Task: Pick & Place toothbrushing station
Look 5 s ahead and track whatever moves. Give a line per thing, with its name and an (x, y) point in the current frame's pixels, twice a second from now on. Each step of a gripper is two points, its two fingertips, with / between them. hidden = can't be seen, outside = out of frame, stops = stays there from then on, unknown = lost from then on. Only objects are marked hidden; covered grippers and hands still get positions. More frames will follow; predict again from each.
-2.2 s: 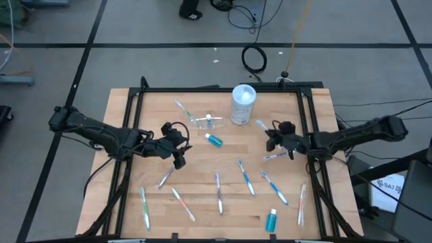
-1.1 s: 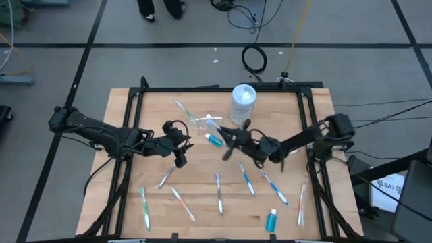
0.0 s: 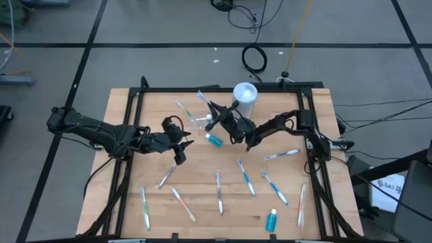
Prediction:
blue and white toothbrush: (211, 106) (212, 105) (224, 105) (233, 105) (237, 102) (232, 102) (224, 101) (218, 99) (217, 98) (212, 93) (213, 98)
large white canister: (244, 103) (245, 102) (245, 102) (245, 102) (250, 100) (253, 98) stops
robot's left gripper: (191, 134)/(194, 140) (191, 134)/(194, 140) (191, 134)/(193, 141) (191, 134)/(193, 141) (191, 134)/(193, 141) (191, 134)/(193, 141) (191, 134)/(194, 141) (192, 132)/(195, 139) (197, 129)/(199, 137) (199, 121)/(202, 129) (198, 121)/(201, 129)
robot's right gripper: (209, 102)/(210, 101) (210, 101)/(211, 100) (222, 101)/(223, 101) (232, 102)/(233, 102) (238, 99)/(239, 99) (237, 98)/(238, 97) (218, 96)/(218, 96) (215, 94)/(216, 94) (215, 95)/(215, 94) (209, 90)/(210, 90) (210, 96)/(211, 95)

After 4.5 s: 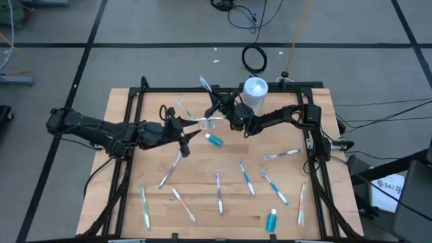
blue and white toothbrush: (212, 93) (213, 98) (213, 102) (214, 107) (214, 107) (214, 107) (215, 109) stops
robot's left gripper: (199, 121)/(202, 129) (198, 121)/(201, 129) (198, 122)/(201, 130) (197, 123)/(200, 130) (198, 123)/(200, 130) (198, 122)/(201, 129) (198, 122)/(201, 129) (198, 123)/(201, 130) (196, 126)/(199, 133) (187, 154)/(189, 161) (178, 155)/(182, 161)
robot's right gripper: (209, 90)/(210, 90) (210, 96)/(211, 95) (213, 98)/(216, 96) (208, 105)/(214, 101) (204, 100)/(209, 94) (205, 100)/(210, 95) (209, 101)/(211, 99) (212, 103)/(213, 102) (210, 107)/(215, 102) (220, 112)/(226, 106) (236, 133)/(240, 127)

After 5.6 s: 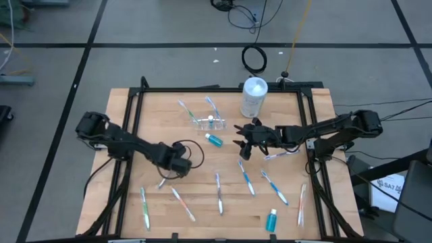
purple and white toothbrush: (170, 171) (168, 164) hidden (191, 113) (190, 116) stops
robot's left gripper: (172, 157)/(177, 161) (175, 157)/(176, 157) (189, 126)/(190, 127) (189, 104)/(189, 104) (186, 109)/(186, 109) (185, 113)/(186, 114) (183, 112)/(188, 117) (179, 111)/(184, 118) (181, 121)/(185, 129) stops
robot's right gripper: (233, 140)/(236, 133) (233, 140)/(236, 133) (233, 140)/(236, 133) (233, 140)/(236, 133) (233, 140)/(236, 133) (232, 140)/(236, 132) (231, 139)/(234, 131) (223, 144)/(226, 136) (216, 147)/(220, 137) (218, 145)/(222, 136) (217, 146)/(220, 141)

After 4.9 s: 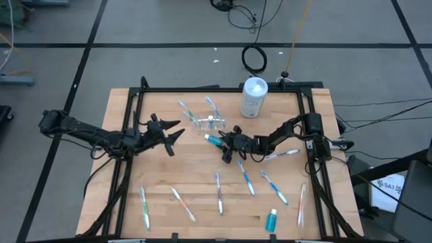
teal mouthwash bottle with white cap: (214, 140) (211, 143) (205, 148) (200, 146) (200, 144) (200, 144) (200, 144) (200, 144) (200, 143) (201, 140) (205, 122)
robot's left gripper: (181, 122)/(185, 129) (185, 131)/(187, 139) (186, 138)/(188, 144) (189, 142)/(191, 147) (191, 142)/(193, 147) (191, 141)/(193, 146) (195, 142)/(197, 147) (196, 142)/(197, 146) (196, 143)/(197, 146) (197, 139)/(198, 142) (201, 120)/(203, 123)
robot's right gripper: (217, 146)/(220, 140) (214, 147)/(216, 141) (209, 152)/(210, 146) (204, 149)/(205, 143) (204, 148)/(205, 142) (204, 148)/(205, 142) (204, 148)/(205, 141) (204, 148)/(205, 142) (204, 147)/(205, 139) (206, 146)/(208, 135) (227, 140)/(230, 129)

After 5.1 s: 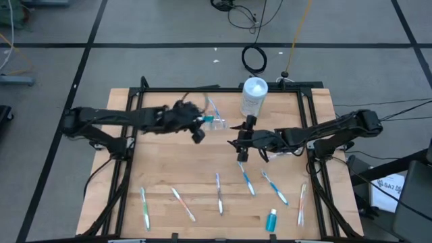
blue and white toothbrush: (246, 178) (246, 178) (246, 178) (246, 178) (246, 178) (246, 178) (246, 178) (245, 177) (243, 175) (242, 167) (241, 158)
robot's left gripper: (203, 116)/(205, 120) (204, 107)/(206, 111) (203, 112)/(205, 115) (200, 110)/(204, 116) (201, 109)/(205, 117) (198, 107)/(203, 116) (196, 126)/(199, 135) (200, 128)/(202, 137) (200, 128)/(203, 137) (200, 138)/(202, 147) (198, 150)/(200, 159)
robot's right gripper: (228, 140)/(231, 129) (230, 142)/(233, 131) (232, 143)/(234, 132) (232, 143)/(234, 132) (232, 143)/(234, 132) (235, 155)/(237, 145) (245, 167)/(249, 159) (241, 171)/(245, 164) (241, 168)/(242, 165) (234, 167)/(234, 167) (233, 153)/(233, 153)

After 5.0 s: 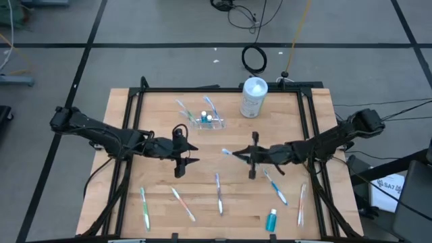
blue and white toothbrush: (241, 158) (227, 139) (213, 119) (213, 110) (217, 111) (218, 115) stops
robot's left gripper: (198, 150)/(200, 159) (191, 149)/(192, 159) (189, 147)/(191, 158) (189, 147)/(191, 158) (189, 149)/(191, 159) (189, 149)/(191, 159) (180, 162)/(182, 171) (156, 187)/(163, 190) (138, 203)/(147, 204) (140, 201)/(149, 202) (151, 194)/(158, 197)
robot's right gripper: (233, 153)/(233, 153) (230, 133)/(230, 133) (207, 111)/(207, 111) (208, 100)/(208, 100) (216, 105)/(216, 105) (217, 111)/(217, 111) (215, 113)/(219, 108) (213, 117)/(218, 110) stops

